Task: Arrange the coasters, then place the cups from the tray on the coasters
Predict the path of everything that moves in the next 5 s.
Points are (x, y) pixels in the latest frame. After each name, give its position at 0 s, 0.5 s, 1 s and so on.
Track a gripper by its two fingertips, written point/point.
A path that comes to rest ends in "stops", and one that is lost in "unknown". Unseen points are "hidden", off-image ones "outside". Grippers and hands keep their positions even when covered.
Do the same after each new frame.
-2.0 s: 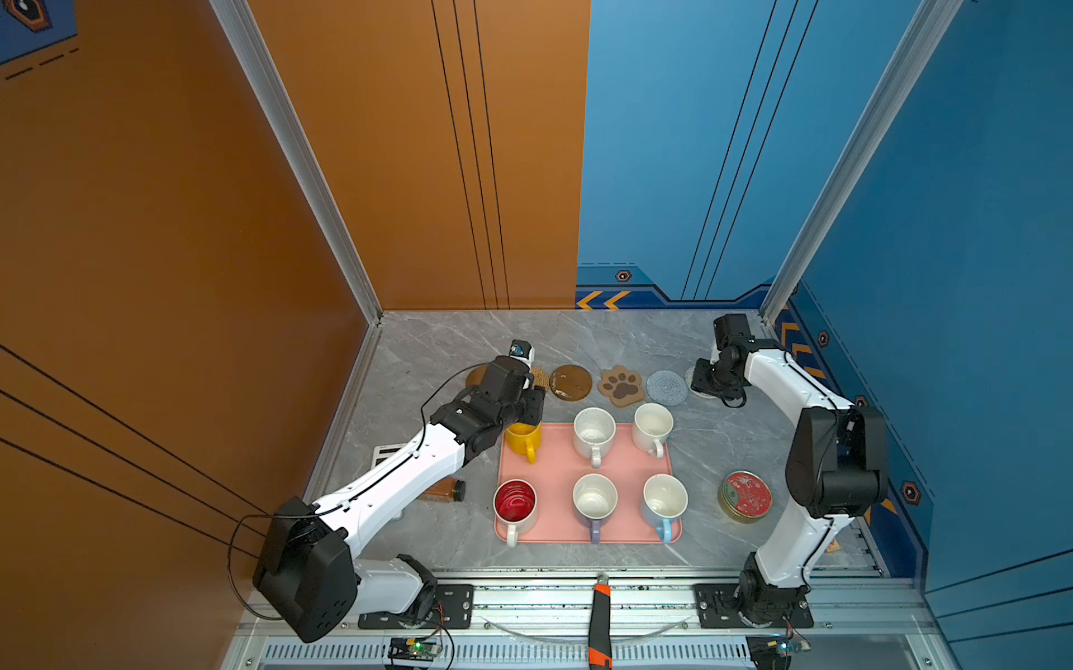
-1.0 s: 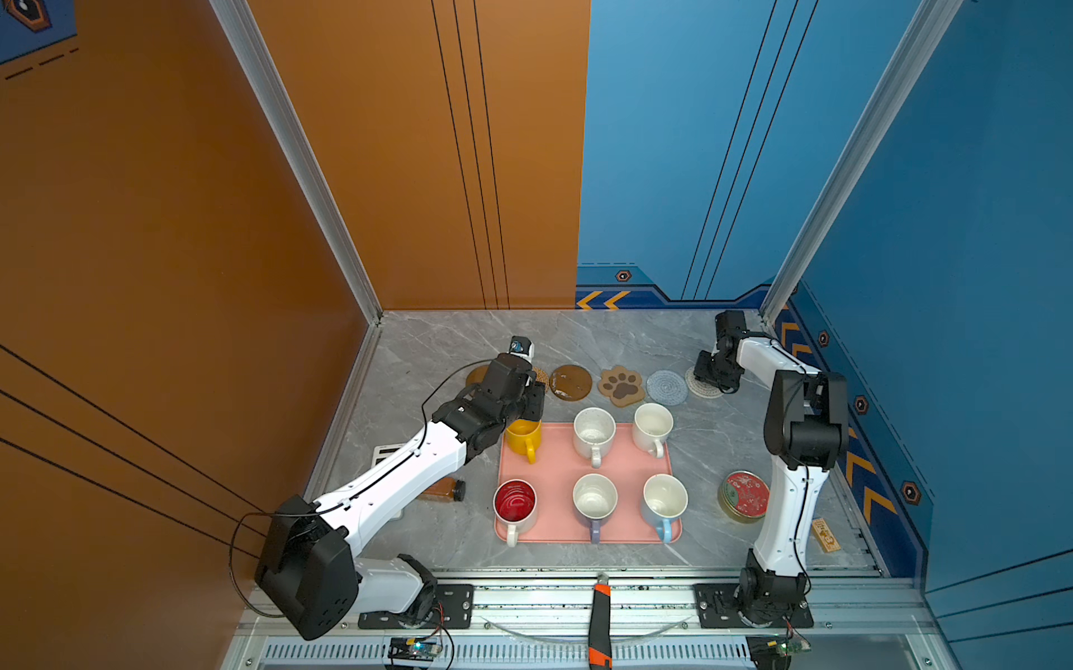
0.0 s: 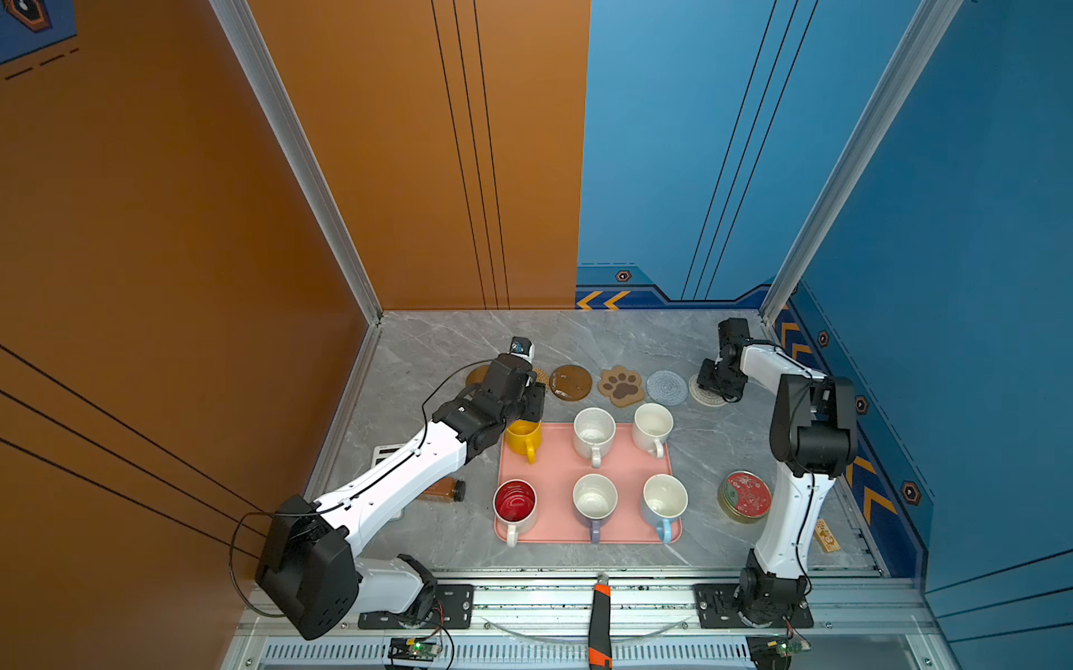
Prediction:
robot's left gripper: (522, 386)/(545, 390) (522, 386)/(545, 390) (522, 386)/(545, 390) (521, 389)/(543, 393) (527, 357)/(551, 361) (532, 376)/(560, 381) (511, 386)/(542, 390) (506, 387)/(539, 393) stops
robot's right gripper: (702, 387)/(716, 392) (699, 387)/(713, 392) (698, 387)/(712, 392) (698, 376)/(713, 382) (700, 333)/(717, 339) (682, 377)/(710, 379) (678, 423)/(708, 425) (660, 442)/(691, 443) (645, 448)/(676, 449) (642, 451)/(669, 452) (644, 450)/(665, 450)

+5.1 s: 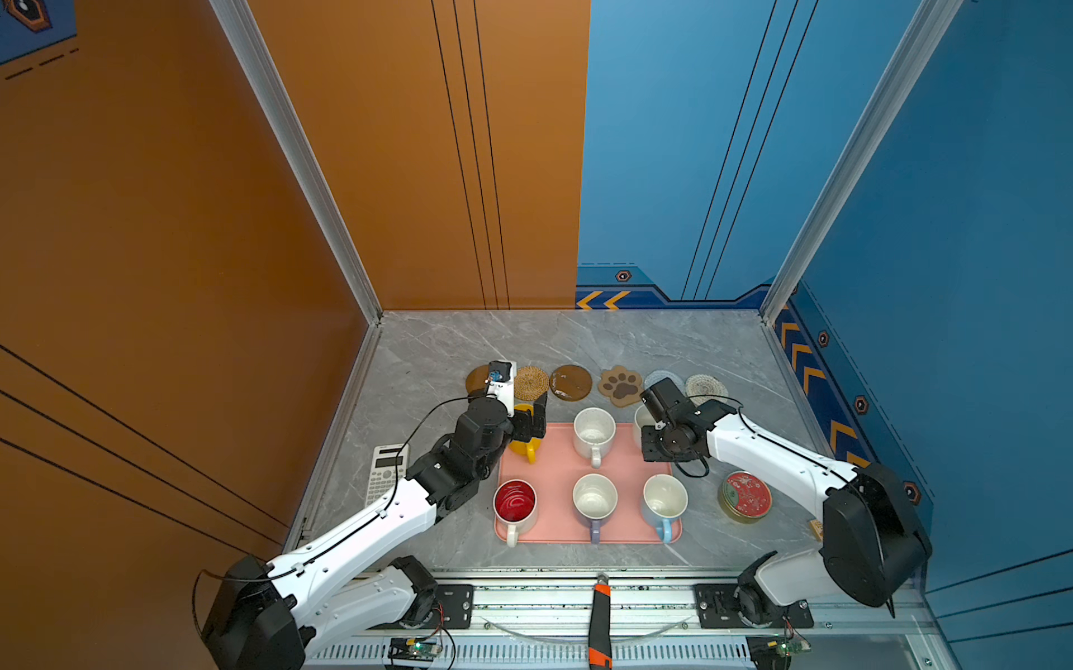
white mug: (652, 427) (652, 427) (652, 427) (652, 426) (652, 423) (656, 413) (682, 392) (713, 368) stops
robot's right gripper: (645, 450)/(665, 450) (648, 450)/(664, 450) (652, 451)/(659, 451) (654, 448)/(658, 448) (656, 445)/(659, 445) (657, 435)/(661, 434) (669, 418)/(672, 418) (708, 394)/(711, 395) stops

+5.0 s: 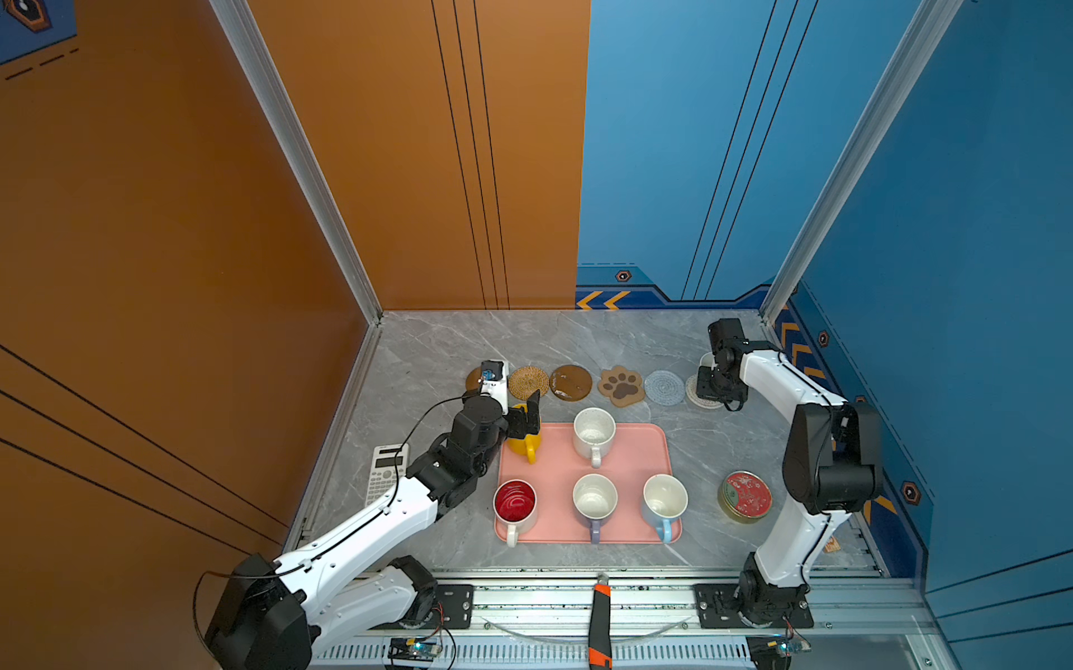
robot's left gripper: (494, 387)/(538, 393) (493, 387)/(537, 392) (492, 386)/(536, 392) (491, 386)/(534, 391) (490, 386)/(534, 391) (490, 388)/(534, 392) (488, 394)/(532, 397) (494, 417)/(535, 421) (505, 427)/(538, 429) (514, 442)/(543, 445) (520, 446)/(544, 449)
robot's right gripper: (712, 395)/(715, 396) (712, 395)/(715, 395) (712, 395)/(715, 395) (709, 395)/(717, 396) (703, 393)/(728, 397) (686, 360)/(722, 360) (667, 375)/(699, 378) (666, 380)/(692, 383) (678, 373)/(699, 378) stops

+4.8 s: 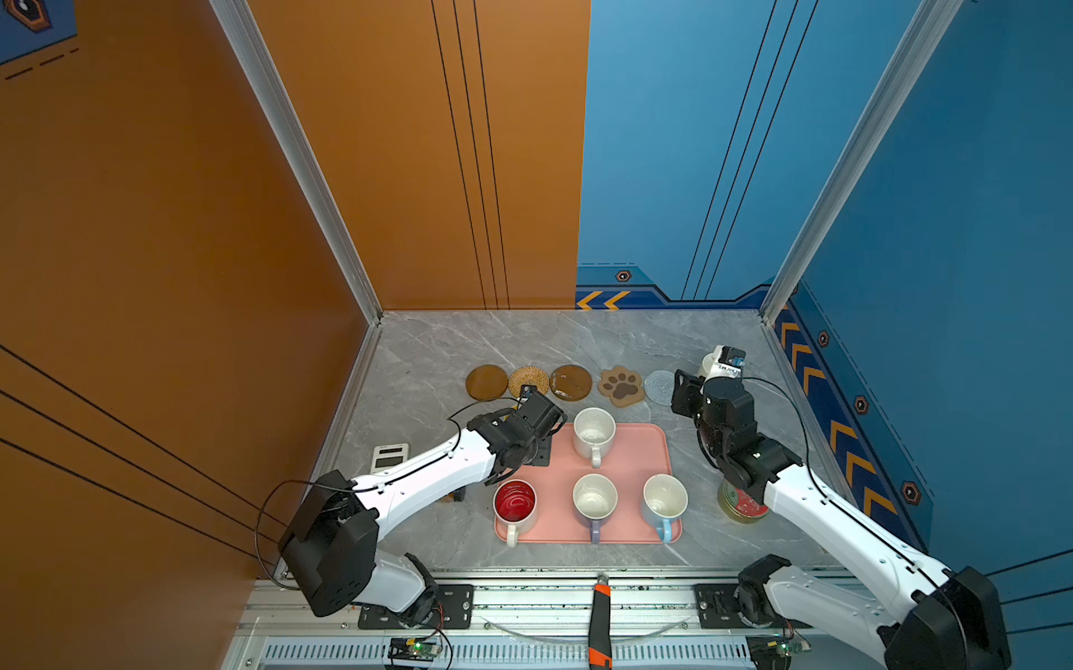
robot's left gripper: (519, 444)/(544, 447) (523, 444)/(545, 446) (520, 446)/(538, 447) (515, 449)/(531, 450) (516, 450)/(530, 451) (517, 451)/(530, 452) (520, 451)/(527, 451) (520, 449)/(526, 450) (520, 445)/(527, 446) (516, 439)/(524, 439) (499, 420)/(506, 421)

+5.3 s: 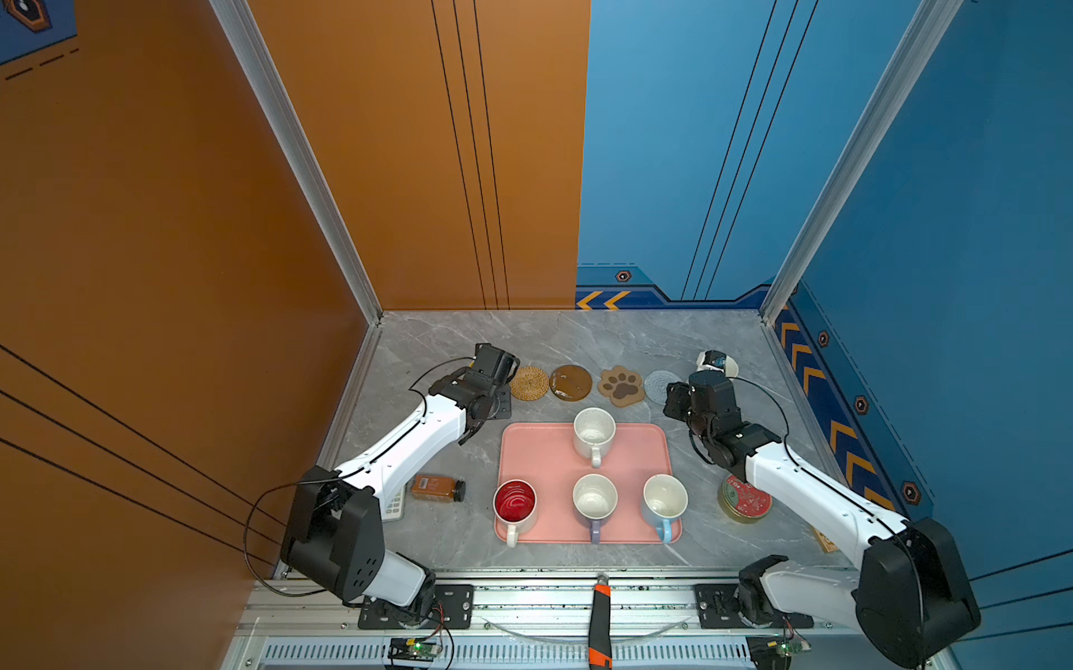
robot's left gripper: (487, 402)/(494, 402) (482, 391)/(488, 391) (481, 385)/(487, 385) (483, 381)/(489, 380) (483, 383)/(489, 383) (484, 383)/(490, 382) (483, 383)/(489, 383) (481, 386)/(493, 385) (477, 385)/(496, 384) (485, 368)/(507, 367) (504, 382)/(527, 385)

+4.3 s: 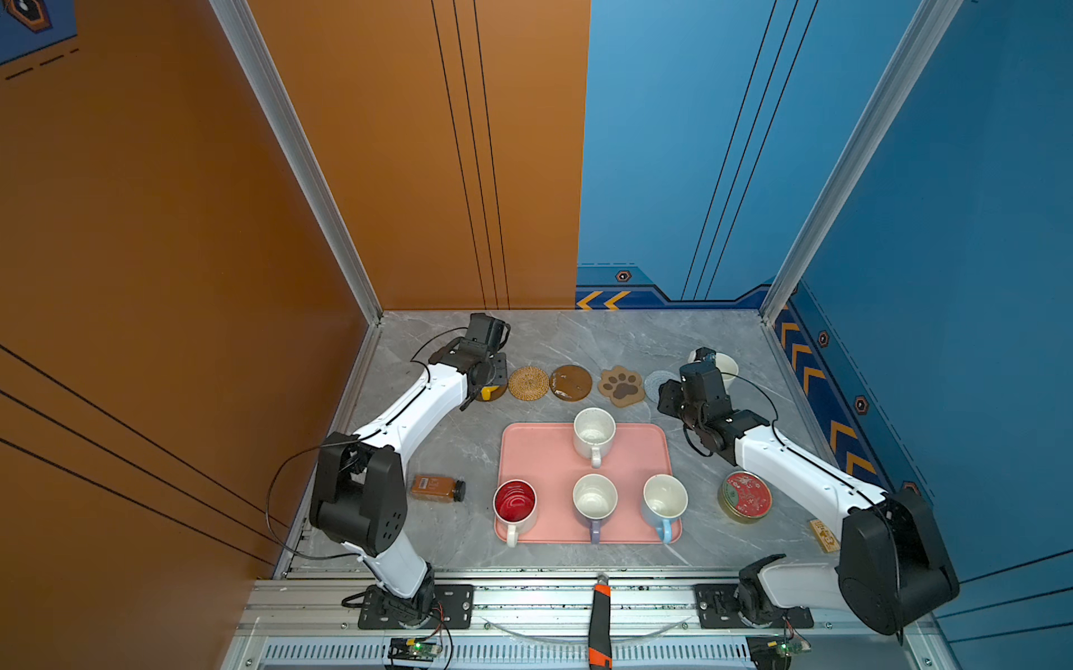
robot's left gripper: (478, 371)/(498, 369) (496, 369)/(519, 371) (509, 391)/(532, 395) (513, 382)/(543, 388) (499, 385)/(538, 391) (482, 386)/(526, 390) (478, 389)/(522, 391) (472, 392)/(516, 392) stops
robot's right gripper: (662, 388)/(678, 393) (663, 389)/(681, 395) (650, 389)/(674, 395) (625, 391)/(652, 394) (611, 413)/(639, 412) (602, 429)/(631, 428) (587, 449)/(616, 446) (584, 460)/(611, 457) stops

